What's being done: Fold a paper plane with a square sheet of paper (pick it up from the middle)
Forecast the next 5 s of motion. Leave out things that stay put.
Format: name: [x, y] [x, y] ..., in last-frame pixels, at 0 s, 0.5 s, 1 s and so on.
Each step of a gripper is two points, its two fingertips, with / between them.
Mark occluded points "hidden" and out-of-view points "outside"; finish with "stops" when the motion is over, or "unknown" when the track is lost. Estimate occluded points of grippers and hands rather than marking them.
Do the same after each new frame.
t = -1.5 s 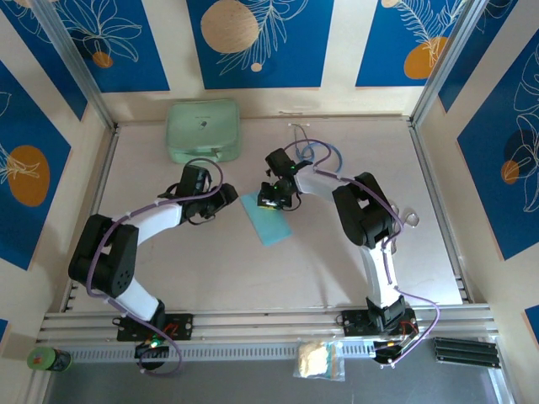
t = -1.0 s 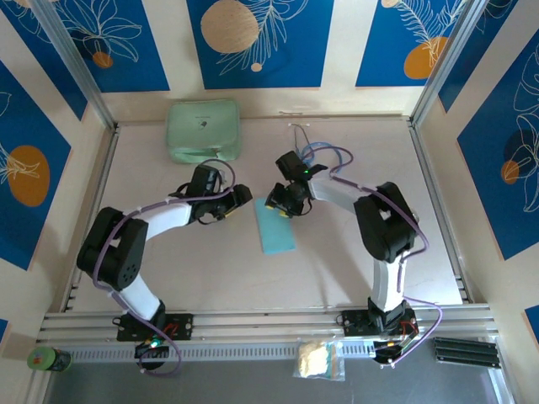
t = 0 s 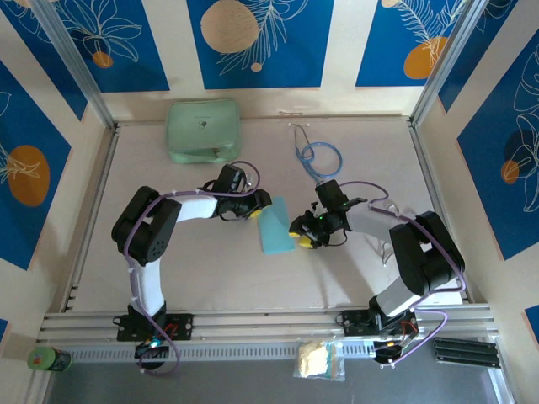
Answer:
robot's right gripper: [291, 235]/[301, 242] [291, 243]/[300, 249] [291, 245]/[298, 249] [290, 243]/[296, 246] [289, 239]/[293, 242] [290, 240]/[292, 241] [293, 241]/[293, 241] [290, 235]/[290, 235] [280, 232]/[280, 232] [278, 230]/[278, 231] [276, 230]/[276, 230]

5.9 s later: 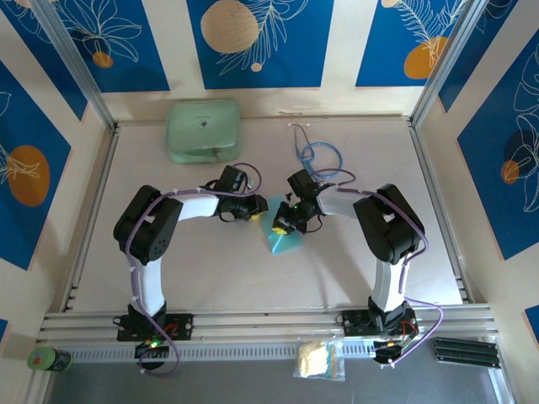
robot's left gripper: [262, 214]/[267, 211] [262, 214]/[267, 211] [262, 214]/[268, 211] [248, 199]/[256, 195] [250, 209]/[255, 206] [267, 224]/[268, 224] stops
robot's right gripper: [275, 230]/[276, 230] [275, 230]/[275, 230] [274, 230]/[274, 230] [268, 225]/[276, 230] [270, 227]/[276, 230] [275, 230]/[275, 230] [275, 231]/[275, 231] [278, 225]/[278, 225] [282, 225]/[283, 225] [286, 223]/[286, 223] [283, 220]/[283, 220]

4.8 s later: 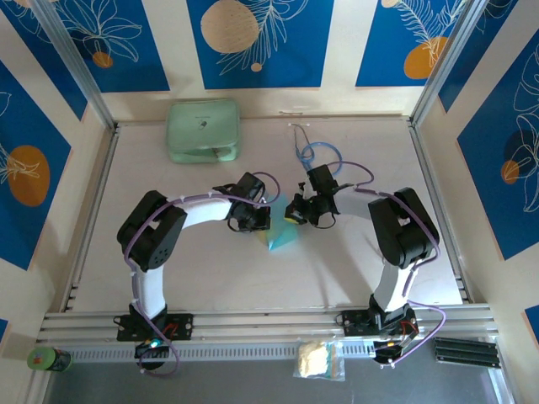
robot's left gripper: [267, 228]/[267, 228] [267, 227]/[267, 227] [269, 220]/[269, 220] [272, 236]/[272, 236] [274, 243]/[275, 243] [273, 245]/[274, 245] [268, 251]/[268, 251] [270, 241]/[270, 241] [269, 245]/[269, 245] stops
robot's right gripper: [286, 218]/[286, 218] [279, 227]/[279, 227] [278, 227]/[279, 227] [278, 227]/[278, 227] [278, 227]/[279, 227] [278, 227]/[278, 227] [278, 227]/[278, 228] [278, 227]/[278, 228] [278, 227]/[278, 227] [279, 228]/[279, 228] [276, 236]/[276, 236]

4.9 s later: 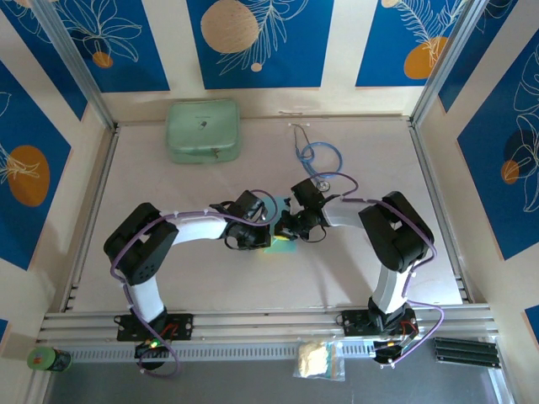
light blue paper sheet: [276, 224] [276, 224] [276, 224] [275, 224] [275, 224] [277, 222] [289, 209] [286, 212] [278, 221] stops
robot's left gripper: [268, 246]/[269, 246] [269, 246]/[269, 246] [269, 246]/[269, 246] [263, 249]/[264, 249] [267, 244]/[267, 244] [267, 244]/[267, 244] [267, 243]/[267, 243] [266, 243]/[266, 243] [269, 239]/[269, 239] [269, 241]/[269, 241] [268, 234]/[273, 233]
robot's right gripper: [276, 235]/[277, 236] [275, 236]/[276, 236] [276, 235]/[276, 235] [275, 236]/[275, 236] [275, 236]/[275, 236] [275, 236]/[275, 236] [288, 218]/[288, 218] [290, 215]/[290, 215] [278, 230]/[278, 230] [289, 218]/[289, 218] [294, 207]/[298, 209]

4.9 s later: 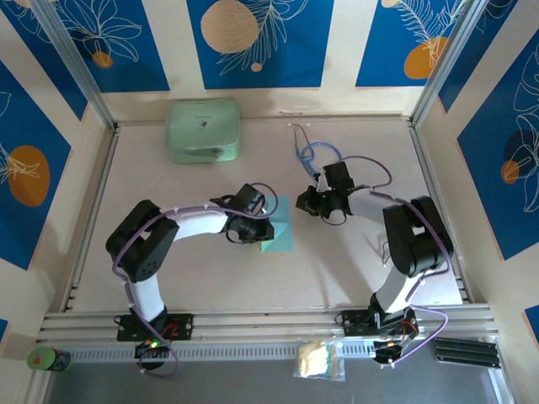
light blue paper sheet: [275, 223] [275, 223] [276, 223] [276, 223] [277, 223] [277, 222] [276, 219] [274, 210] [271, 202] stops
robot's left gripper: [268, 239]/[272, 238] [267, 225]/[269, 224] [264, 228]/[264, 228] [265, 227]/[265, 227] [265, 227]/[265, 227] [265, 227]/[265, 227] [263, 227]/[265, 226] [244, 214]/[258, 205] [255, 214]/[267, 201] [262, 210]/[266, 203] [263, 208]/[264, 207]
robot's right gripper: [297, 206]/[299, 207] [285, 222]/[293, 228] [285, 224]/[293, 230] [283, 224]/[289, 228] [279, 224]/[284, 228] [275, 226]/[278, 228] [275, 230]/[276, 231] [276, 212]/[276, 212] [271, 199]/[271, 199] [269, 200]/[270, 201] [270, 203]/[273, 206]

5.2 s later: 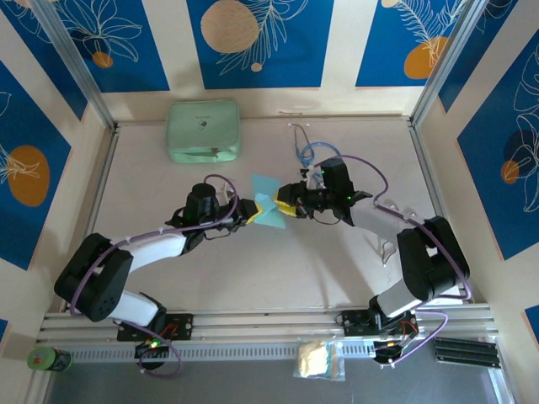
light blue paper sheet: [268, 201] [238, 190] [239, 211] [241, 212] [249, 213] [258, 214] [263, 215] stops
robot's left gripper: [261, 210]/[262, 209] [238, 199]/[239, 199] [237, 215]/[241, 217] [241, 219]/[261, 219] [191, 224]/[216, 210] [192, 221]/[216, 207] [207, 222]/[229, 208] [231, 230]/[246, 220] [244, 229]/[253, 224] [247, 229]/[256, 224] [255, 225]/[261, 221]
robot's right gripper: [274, 199]/[280, 206] [304, 187]/[319, 197] [320, 181]/[336, 192] [313, 182]/[328, 193] [240, 209]/[254, 212] [241, 224]/[254, 223] [261, 223]/[274, 222] [261, 221]/[272, 225] [265, 224]/[275, 227] stops

